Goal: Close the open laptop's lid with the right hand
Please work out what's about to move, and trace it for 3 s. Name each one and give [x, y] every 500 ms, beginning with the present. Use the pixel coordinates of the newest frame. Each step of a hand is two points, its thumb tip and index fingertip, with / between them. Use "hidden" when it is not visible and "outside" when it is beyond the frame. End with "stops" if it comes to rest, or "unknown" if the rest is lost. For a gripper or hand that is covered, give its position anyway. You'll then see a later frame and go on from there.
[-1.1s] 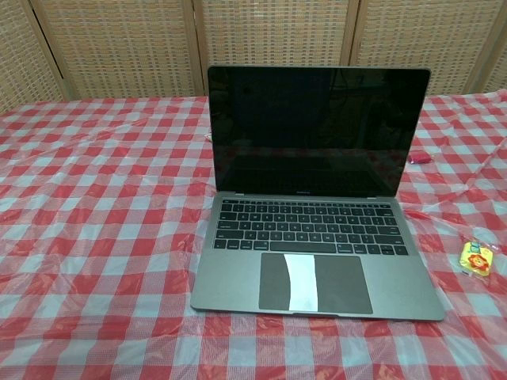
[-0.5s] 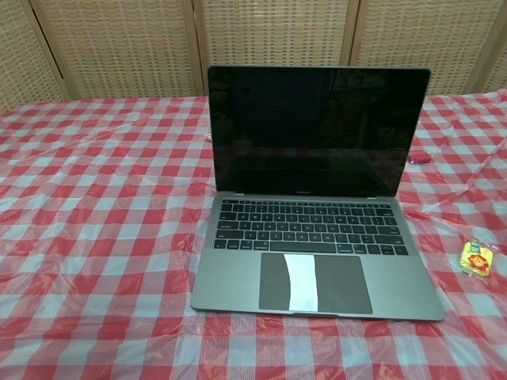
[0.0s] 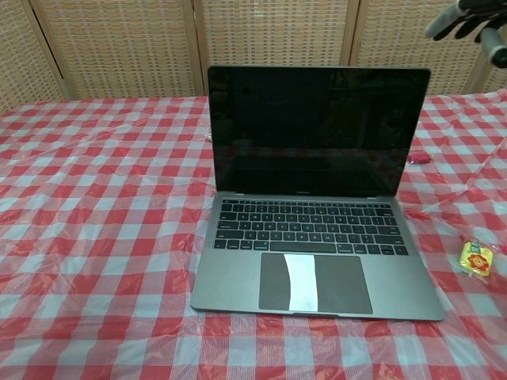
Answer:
gray laptop: [315, 194] [315, 194] [316, 198] [317, 215] [318, 245] [315, 258] [314, 259]
five-fingered robot hand: [486, 32]/[428, 35] [372, 52]/[338, 58] [337, 57]/[310, 76] [343, 81]/[314, 116] [349, 159]/[325, 197] [359, 227]/[342, 261] [394, 184]/[348, 146]

